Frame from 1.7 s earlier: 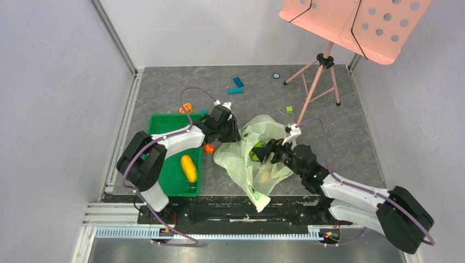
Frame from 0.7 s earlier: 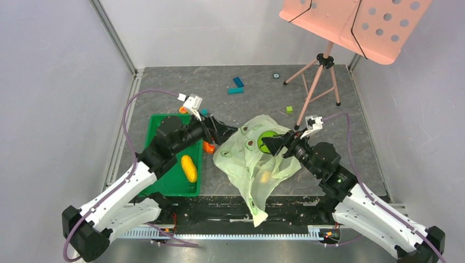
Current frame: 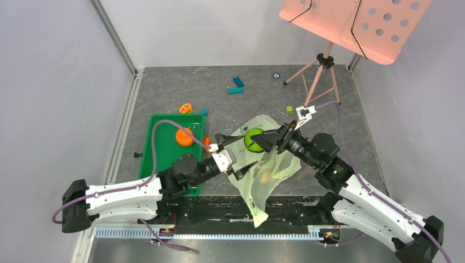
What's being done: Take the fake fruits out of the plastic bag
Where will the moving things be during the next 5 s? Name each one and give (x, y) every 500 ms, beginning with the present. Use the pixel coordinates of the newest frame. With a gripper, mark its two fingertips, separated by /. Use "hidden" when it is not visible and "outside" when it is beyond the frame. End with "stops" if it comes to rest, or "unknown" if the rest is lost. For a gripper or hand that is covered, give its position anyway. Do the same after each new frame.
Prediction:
bright green striped round fruit: (255, 140) (254, 140) (247, 138) (239, 136) (232, 133) (194, 128) hidden hidden hidden (171, 151) (171, 151)
robot's left gripper: (245, 137)/(257, 159) (244, 130)/(259, 151) (248, 130)/(262, 151) (249, 132)/(261, 151) (226, 127)/(244, 140) (182, 133)/(200, 129) (167, 151)/(181, 140) (164, 157)/(178, 143) (161, 154)/(174, 140) (158, 136)/(173, 121) (208, 119)/(226, 114)
robot's right gripper: (252, 135)/(261, 132) (251, 136)/(258, 132) (249, 139)/(255, 135) (248, 139)/(255, 135) (262, 133)/(273, 128) (263, 134)/(276, 130) (264, 135)/(277, 132) (264, 136)/(277, 132) (266, 138)/(280, 135) (267, 157)/(278, 153) (264, 166)/(269, 163)

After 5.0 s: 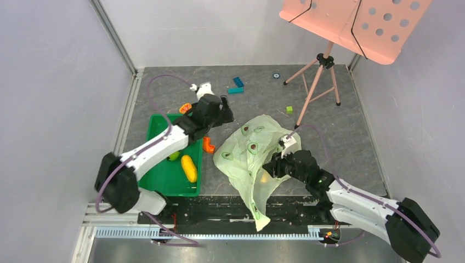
light green plastic bag with avocado print: (258, 158) (257, 159) (257, 161) (256, 161) (256, 165) (256, 167) (256, 167) (254, 169) (252, 168) stops
robot's left gripper: (213, 118)/(231, 113) (244, 111)/(260, 110) (251, 124)/(262, 125) (259, 132)/(259, 132) (263, 137)/(263, 137) (266, 143)/(266, 143) (266, 144)/(266, 144) (259, 140)/(259, 140) (250, 135)/(250, 135) stops
robot's right gripper: (263, 166)/(268, 163) (262, 158)/(266, 156) (262, 154)/(269, 151) (257, 155)/(269, 147) (257, 154)/(269, 142) (254, 153)/(266, 140) (255, 154)/(263, 146) (254, 158)/(262, 149) (259, 166)/(266, 156) (258, 175)/(262, 163) (259, 167)/(263, 155)

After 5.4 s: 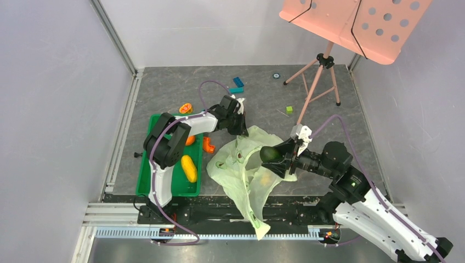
dark green avocado: (271, 155) (268, 150) (261, 143) (255, 140) (254, 140) (253, 140) (246, 142) hidden hidden hidden (187, 153)
robot's left gripper: (247, 135)/(247, 135) (241, 113)/(252, 113) (239, 122)/(249, 118) (248, 136)/(255, 132) (251, 138)/(258, 134) (252, 138)/(258, 136) (236, 135)/(244, 132) (187, 136)/(199, 132) (178, 144)/(191, 142) (179, 149)/(192, 148) (176, 151)/(195, 149)
robot's right gripper: (262, 163)/(267, 150) (258, 157)/(264, 145) (252, 149)/(258, 137) (246, 147)/(252, 135) (245, 145)/(251, 133) (245, 145)/(251, 133) (246, 150)/(256, 130) (249, 150)/(261, 130) (251, 151)/(263, 132) (252, 153)/(263, 134) (262, 146)/(280, 134)

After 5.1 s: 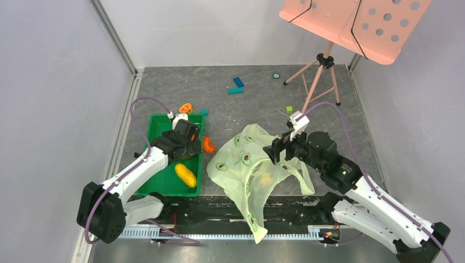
light green plastic bag with avocado print: (254, 169) (254, 169) (254, 162) (256, 149) (273, 119) (262, 124) (248, 133) (250, 132) (250, 132) (249, 132) (251, 136)
robot's left gripper: (176, 151)/(195, 148) (175, 141)/(195, 137) (174, 143)/(194, 139) (171, 142)/(192, 138) (170, 141)/(191, 137) (170, 141)/(190, 136) (175, 141)/(195, 138) (188, 135)/(207, 133) (198, 131)/(216, 129) (206, 131)/(220, 129) (214, 129)/(228, 127)
robot's right gripper: (264, 147)/(281, 135) (266, 168)/(279, 150) (274, 165)/(281, 154) (262, 124)/(262, 124) (268, 91)/(268, 91) (247, 95)/(247, 95) (272, 130)/(293, 121) (280, 134)/(289, 131) (266, 145)/(275, 140) (252, 145)/(258, 137) (254, 151)/(262, 142)

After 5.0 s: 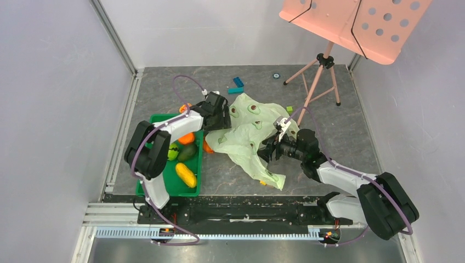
light green plastic bag with avocado print: (251, 136) (259, 138) (267, 143) (274, 147) (273, 155) (277, 157) (275, 156) (272, 155) stops
robot's left gripper: (214, 128)/(229, 126) (228, 131)/(235, 130) (242, 135)/(248, 134) (253, 135)/(257, 135) (257, 134)/(260, 135) (261, 136)/(264, 138) (259, 135)/(262, 137) (255, 133)/(259, 133) (251, 132)/(255, 132) (253, 133)/(257, 133) (258, 138)/(262, 138)
robot's right gripper: (254, 151)/(262, 142) (256, 155)/(265, 144) (262, 150)/(277, 141) (260, 154)/(275, 142) (244, 180)/(255, 163) (253, 151)/(272, 143) (267, 157)/(284, 149) (270, 171)/(275, 168) (275, 170)/(280, 169) (271, 152)/(277, 150) (253, 155)/(267, 147)

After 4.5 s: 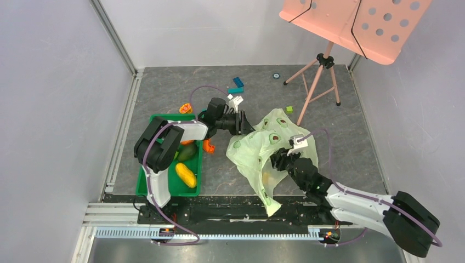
light green plastic bag with avocado print: (272, 154) (272, 154) (272, 153) (272, 151) (274, 151) (280, 157) (286, 164) (286, 164) (286, 163) (282, 161) (277, 158)
robot's left gripper: (253, 134)/(257, 134) (258, 138)/(262, 138) (260, 139)/(263, 138) (262, 142)/(264, 141) (263, 144)/(264, 142) (262, 144)/(263, 142) (257, 138)/(260, 138) (253, 136)/(258, 136) (254, 146)/(258, 146) (257, 153)/(258, 153) (259, 153)/(259, 153)
robot's right gripper: (269, 152)/(276, 150) (252, 155)/(266, 147) (246, 153)/(261, 145) (247, 150)/(263, 142) (250, 146)/(262, 140) (260, 147)/(267, 143) (276, 151)/(282, 149) (283, 151)/(290, 148) (277, 159)/(288, 155) (259, 155)/(277, 148) (254, 156)/(268, 151)

